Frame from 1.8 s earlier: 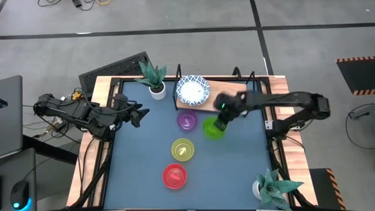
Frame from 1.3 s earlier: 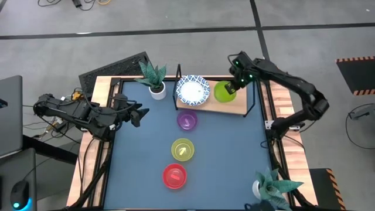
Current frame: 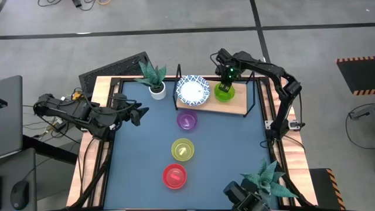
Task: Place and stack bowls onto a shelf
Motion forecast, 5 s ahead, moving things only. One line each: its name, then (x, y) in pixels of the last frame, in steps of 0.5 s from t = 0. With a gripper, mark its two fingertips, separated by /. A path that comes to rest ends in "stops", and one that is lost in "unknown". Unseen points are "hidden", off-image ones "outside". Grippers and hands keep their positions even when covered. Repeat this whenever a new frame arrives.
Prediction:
purple bowl: (187, 120) (187, 120) (187, 120) (187, 120) (187, 120) (187, 120) (186, 123) (188, 122) (205, 103) (219, 88) (224, 83)
robot's right gripper: (224, 86)/(226, 82) (212, 86)/(216, 82) (200, 113)/(207, 109) (197, 118)/(204, 116) (193, 119)/(200, 117) (192, 120)/(199, 118) (193, 123)/(196, 122) (195, 123)/(195, 123) (210, 103)/(210, 103) (234, 75)/(234, 75) (230, 77)/(230, 77)

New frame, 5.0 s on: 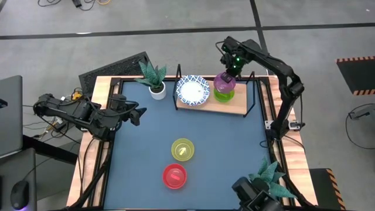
yellow bowl: (183, 149) (183, 149) (183, 149) (183, 149) (183, 149) (183, 149) (183, 149) (189, 139) (204, 114) (219, 88) (222, 86)
robot's left gripper: (140, 105)/(147, 108) (140, 104)/(146, 107) (140, 104)/(146, 108) (140, 105)/(146, 109) (140, 106)/(147, 109) (140, 106)/(147, 110) (141, 110)/(147, 115) (140, 111)/(147, 116) (140, 110)/(146, 115) (140, 108)/(146, 113) (139, 108)/(146, 112)
robot's right gripper: (230, 77)/(230, 77) (231, 77)/(231, 77) (231, 82)/(232, 82) (231, 83)/(232, 83) (226, 80)/(230, 78) (197, 121)/(199, 115) (187, 142)/(189, 135) (187, 145)/(188, 140) (192, 129)/(192, 129) (223, 81)/(223, 81) (227, 77)/(227, 77)

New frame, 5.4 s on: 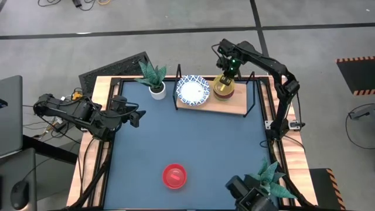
red bowl: (175, 176) (175, 176) (175, 176) (175, 176) (174, 176) (173, 179) (176, 176) (185, 155) (206, 99) (222, 83) (225, 85)
robot's left gripper: (139, 108)/(146, 111) (139, 108)/(146, 111) (139, 108)/(146, 112) (141, 113)/(147, 119) (141, 115)/(147, 122) (141, 115)/(147, 122) (141, 116)/(147, 122) (141, 115)/(147, 121) (141, 114)/(147, 120) (141, 112)/(147, 118) (140, 111)/(147, 116)
robot's right gripper: (227, 79)/(227, 79) (227, 81)/(229, 78) (203, 105)/(205, 100) (182, 152)/(184, 146) (181, 168)/(183, 160) (175, 168)/(178, 160) (179, 172)/(181, 167) (184, 152)/(184, 152) (210, 92)/(210, 92) (228, 77)/(228, 77) (231, 81)/(231, 81)

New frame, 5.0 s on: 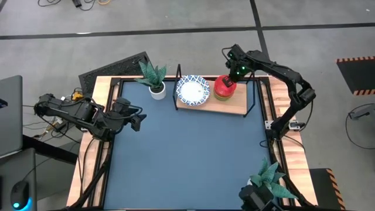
robot's left gripper: (140, 111)/(147, 115) (140, 110)/(147, 115) (141, 110)/(148, 114) (141, 110)/(147, 116) (137, 104)/(138, 115) (134, 110)/(133, 117) (145, 123)/(144, 131) (144, 127)/(140, 136) (143, 122)/(140, 131) (146, 125)/(144, 135) (146, 135)/(141, 144)
robot's right gripper: (230, 81)/(231, 81) (229, 83)/(232, 81) (231, 65)/(235, 62) (249, 78)/(252, 74) (245, 96)/(245, 92) (238, 106)/(238, 102) (234, 120)/(233, 115) (240, 113)/(239, 108) (250, 114)/(248, 109) (236, 120)/(236, 116) (236, 120)/(237, 116)

